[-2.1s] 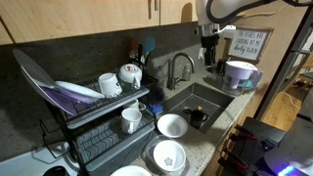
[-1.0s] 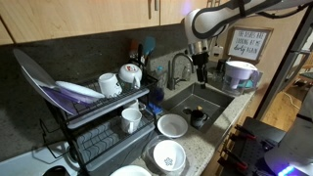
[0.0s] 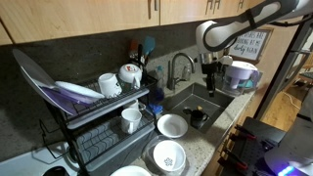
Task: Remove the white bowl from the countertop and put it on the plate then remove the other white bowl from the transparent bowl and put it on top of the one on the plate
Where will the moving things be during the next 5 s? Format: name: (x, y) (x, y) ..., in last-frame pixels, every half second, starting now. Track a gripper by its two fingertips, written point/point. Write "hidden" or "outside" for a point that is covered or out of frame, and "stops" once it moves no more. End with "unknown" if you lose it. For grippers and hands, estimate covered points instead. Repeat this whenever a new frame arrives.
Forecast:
plain white bowl: (172, 126) (172, 126) (172, 126) (172, 126) (172, 126) (172, 126) (172, 126) (172, 126) (174, 126) (177, 127) (182, 128)
gripper: (213, 91)/(212, 97) (212, 92)/(211, 97) (200, 100)/(198, 105) (193, 109)/(191, 112) (192, 116)/(189, 118) (192, 122)/(188, 123) (189, 120)/(183, 121) (186, 124)/(181, 125) (183, 125)/(182, 126) (185, 123)/(184, 123) (188, 123)/(188, 123)

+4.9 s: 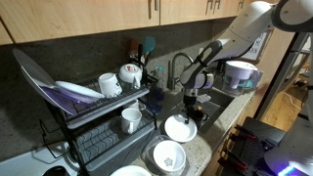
plain white bowl: (180, 128) (186, 127) (187, 126) (189, 124) (190, 122) (192, 130) (193, 137) (192, 140) (184, 150) (176, 161) (164, 172)
gripper: (188, 123)/(187, 123) (192, 121)/(191, 122) (196, 119)/(196, 119) (198, 115)/(198, 116) (194, 117)/(194, 118) (193, 125)/(193, 125) (194, 128)/(194, 129) (193, 131)/(193, 132) (187, 144)/(187, 144) (178, 153)/(178, 153) (169, 169)/(169, 171)

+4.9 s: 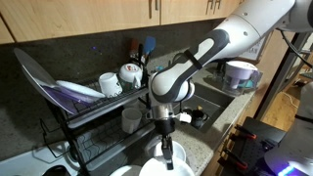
plain white bowl: (167, 172) (148, 173) (133, 173) stops
gripper: (171, 167)/(171, 168) outside outside (139, 174)/(138, 174) outside outside outside (141, 174)/outside (143, 169)/outside (148, 157)/(141, 169) (169, 147)/(162, 156)

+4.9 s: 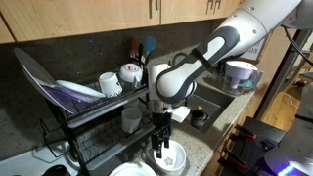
gripper: (166, 148)/(159, 157) (181, 139)/(175, 146) (180, 134)/(175, 141) (177, 136)/(172, 143) (173, 140)/(170, 148) (167, 141)/(165, 151) (164, 139)/(162, 150) (164, 135)/(163, 145) (167, 138)/(165, 149) (171, 144)/(171, 151) (172, 147)/(172, 149)

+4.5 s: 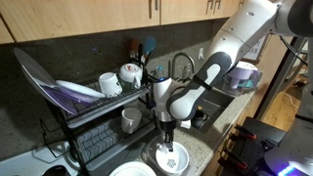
white bowl with flower pattern: (172, 158) (171, 157) (169, 156) (168, 156) (167, 166) (162, 174) (151, 174) (140, 173) (133, 172) stops
gripper: (172, 145)/(171, 151) (172, 147)/(172, 149) (171, 143)/(171, 145) (170, 144)/(170, 145) (169, 156)/(169, 158) outside outside (139, 170)/(138, 171) (138, 169)/(137, 171) (140, 174)/(139, 174) (139, 174)/outside

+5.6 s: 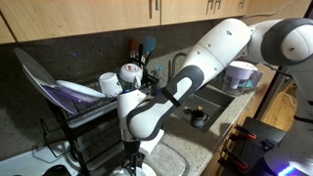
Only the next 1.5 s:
gripper: (140, 171)/outside (140, 162)/outside (144, 157)/(134, 173) (163, 151)/(157, 168)

